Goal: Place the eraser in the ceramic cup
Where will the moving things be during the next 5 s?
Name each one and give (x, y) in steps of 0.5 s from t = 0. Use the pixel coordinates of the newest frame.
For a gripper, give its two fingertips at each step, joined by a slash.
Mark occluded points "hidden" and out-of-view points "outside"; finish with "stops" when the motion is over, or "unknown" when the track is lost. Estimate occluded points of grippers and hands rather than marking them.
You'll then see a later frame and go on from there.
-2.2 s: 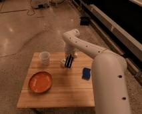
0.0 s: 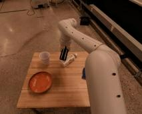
black striped eraser: (64, 53) (66, 51) (63, 48) (60, 50) (57, 51) (51, 50) (48, 50) (48, 51) (47, 51) (47, 51) (46, 52)
robot's right gripper: (65, 50)/(59, 51) (66, 48)/(61, 49) (61, 47)/(59, 47) (59, 48)/(59, 48) (54, 48)/(53, 48) (47, 47)/(46, 47) (42, 47)/(42, 47) (41, 46)/(38, 48) (42, 46)/(38, 48) (44, 46)/(39, 50) (43, 46)/(36, 50)

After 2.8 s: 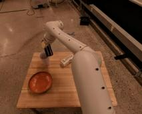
black striped eraser: (48, 50) (48, 51) (47, 51) (47, 51) (46, 52) (46, 52) (45, 53) (45, 53) (45, 53) (45, 54) (45, 56)
robot's right gripper: (44, 47)/(43, 47) (41, 47)/(40, 48) (44, 46)/(41, 48) (41, 46)/(37, 49) (43, 46)/(36, 50) (43, 46)/(37, 50) (45, 47)/(38, 50) (43, 47)/(40, 50) (43, 47)/(38, 50) (46, 46)/(36, 52) (46, 45)/(37, 52)

